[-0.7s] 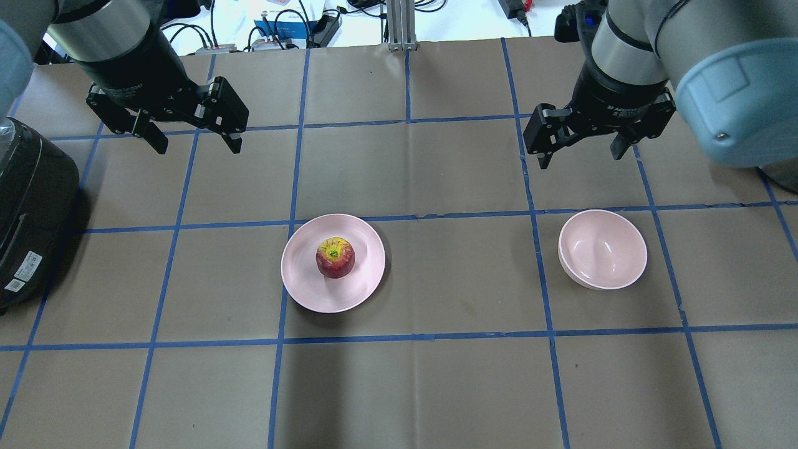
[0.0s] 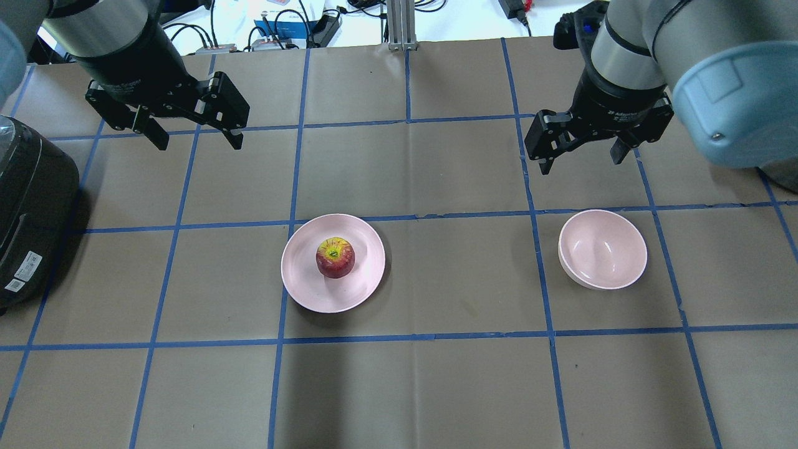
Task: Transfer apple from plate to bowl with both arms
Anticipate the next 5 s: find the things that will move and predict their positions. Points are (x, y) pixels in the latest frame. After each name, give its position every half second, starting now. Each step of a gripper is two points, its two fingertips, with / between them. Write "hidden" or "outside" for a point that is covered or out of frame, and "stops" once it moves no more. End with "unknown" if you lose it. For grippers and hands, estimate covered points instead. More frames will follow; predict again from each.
red apple: (334, 257) (334, 257) (334, 257) (334, 257) (334, 257) (334, 257) (333, 243) (349, 230) (378, 223) (438, 232) (487, 259)
pink bowl: (602, 249) (602, 249) (601, 249) (597, 249) (592, 247) (537, 232) (496, 243) (487, 255) stops
robot's left gripper: (170, 146)/(238, 144) (204, 170)/(266, 167) (261, 221)/(313, 219) (304, 247)/(351, 249) (313, 249)/(358, 251) (316, 259)/(359, 261) (320, 247)/(355, 249) (326, 219)/(367, 217) (356, 211)/(399, 210) (419, 236)/(458, 229) (475, 270)/(511, 257)
robot's right gripper: (545, 167)/(611, 159) (587, 187)/(647, 179) (626, 216)/(678, 209) (615, 249)/(655, 244) (621, 246)/(626, 246) (580, 231)/(582, 231) (517, 243)/(518, 243) (523, 259)/(525, 259) (525, 227)/(548, 227) (580, 155)/(639, 153) (615, 154)/(679, 149)

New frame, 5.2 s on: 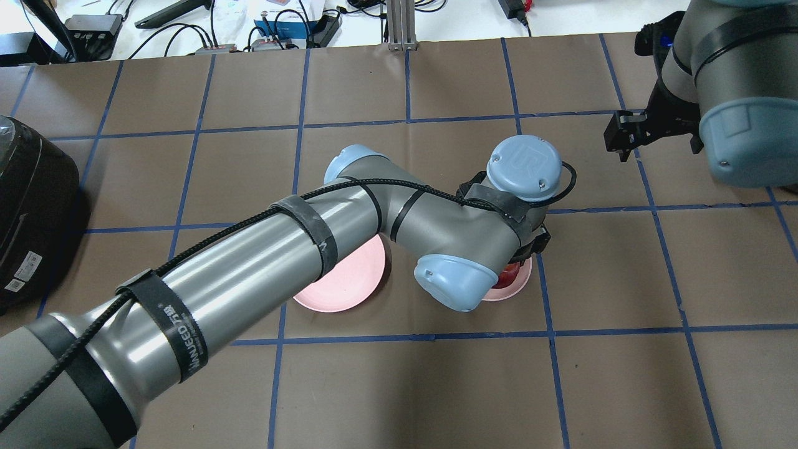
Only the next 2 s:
red apple: (501, 269) (478, 267) stops
robot's left gripper: (479, 275)/(515, 262) (460, 257)/(511, 248) (384, 221)/(442, 220) (299, 182)/(361, 185) (226, 175)/(290, 179)
robot's right gripper: (625, 156)/(691, 149) (646, 169)/(714, 162) (607, 167)/(669, 166) (563, 153)/(626, 152) (533, 130)/(599, 130)

